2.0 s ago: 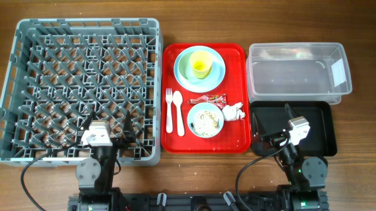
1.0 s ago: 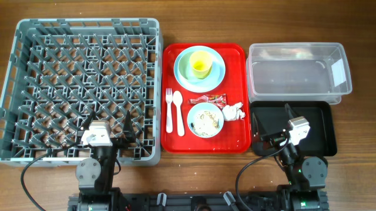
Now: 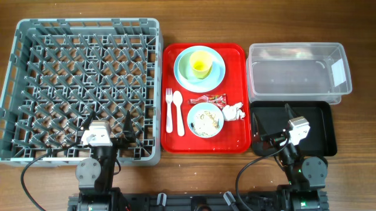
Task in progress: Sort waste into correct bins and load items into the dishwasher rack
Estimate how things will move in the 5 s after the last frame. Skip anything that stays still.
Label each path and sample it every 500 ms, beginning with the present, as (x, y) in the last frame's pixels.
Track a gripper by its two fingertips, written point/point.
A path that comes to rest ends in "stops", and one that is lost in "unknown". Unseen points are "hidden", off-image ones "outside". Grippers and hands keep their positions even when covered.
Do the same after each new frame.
white plastic spoon: (179, 112) (179, 112) (179, 112) (179, 112) (179, 112) (179, 112) (179, 112) (180, 113) hidden (147, 101) (145, 97)
robot's left gripper: (94, 112)/(125, 111) (99, 107)/(132, 110) (102, 98)/(133, 100) (130, 80)/(130, 80) (170, 99)/(177, 98) (176, 105)/(182, 104) (175, 107)/(182, 106) (179, 111)/(184, 110) (173, 103)/(174, 103) (142, 95)/(142, 95) (141, 91)/(141, 91)

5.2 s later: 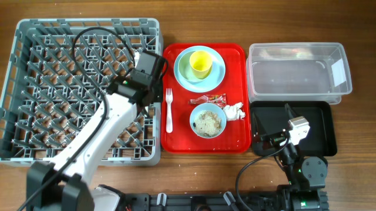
white plastic spoon: (145, 95) (149, 94) stops
white plastic fork: (169, 110) (169, 110) (169, 110) (169, 110) (169, 110) (169, 110) (169, 110) (171, 112) (175, 114) hidden (130, 81)
robot's left gripper: (146, 88)/(146, 88) (144, 87)/(144, 87) (140, 86)/(149, 85) (147, 83)/(150, 83) (177, 105)/(181, 105) (169, 105)/(176, 105) (168, 108)/(173, 108) (174, 109)/(178, 109) (173, 108)/(174, 108) (135, 70)/(136, 70) (124, 72)/(124, 72)

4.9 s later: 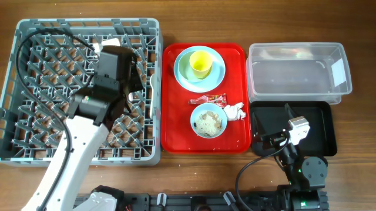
white plastic fork: (129, 81) (132, 81) (135, 81) (135, 81) (136, 82) (139, 88) (143, 94) stops
robot's left gripper: (123, 71)/(123, 71) (132, 73)/(132, 73) (129, 72)/(129, 72) (129, 72)/(129, 72) (134, 75)/(134, 75) (140, 84)/(140, 84) (136, 84)/(146, 83) (152, 82)/(162, 81) (200, 93)/(208, 94) (193, 46)/(200, 45) (213, 63)/(218, 63)

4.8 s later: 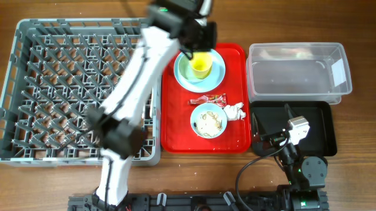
yellow cup: (201, 64) (201, 64) (201, 64) (200, 64) (200, 64) (187, 45) (141, 46) (115, 55) (113, 55) (112, 54) (105, 50)
robot's left gripper: (208, 48)/(213, 48) (210, 61)/(214, 62) (208, 62)/(212, 63) (208, 62)/(209, 62) (206, 61)/(207, 61) (202, 53)/(202, 53) (139, 22)/(139, 22) (123, 27)/(123, 27) (108, 47)/(110, 45) (105, 49)/(119, 41) (114, 56)/(118, 54)

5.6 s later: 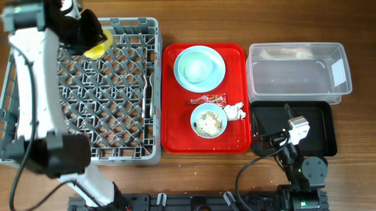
yellow cup: (96, 44) (147, 39) (143, 50) (142, 52) (126, 62) stops
robot's left gripper: (107, 38)/(107, 38) (144, 37)/(144, 37) (139, 47)/(139, 47) (137, 52)/(137, 52) (117, 76)/(128, 58) (86, 63)/(111, 48) (138, 40)/(141, 39) (134, 51)/(134, 51) (125, 66)/(125, 66) (131, 40)/(131, 40) (127, 51)/(127, 51)

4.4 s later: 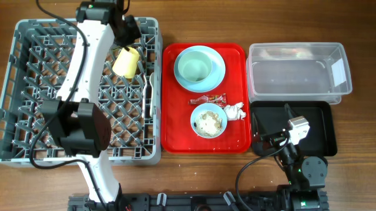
pale green bowl: (195, 67) (195, 67) (195, 67) (195, 67) (195, 67) (195, 67) (195, 67) (193, 69) (175, 78) (128, 94) (128, 93)
light blue plate: (200, 69) (200, 69) (200, 69) (200, 69) (200, 69) (200, 69) (200, 69) (199, 70) (196, 79) stops
robot's left gripper: (129, 39)/(129, 39) (127, 50)/(127, 50) (128, 46)/(128, 46) (120, 57)/(120, 57) (125, 59)/(132, 56) (190, 48)/(202, 48) (206, 63)/(216, 65) (204, 75)/(204, 75) (193, 70)/(193, 70) (140, 89)/(140, 89) (124, 84)/(124, 84)

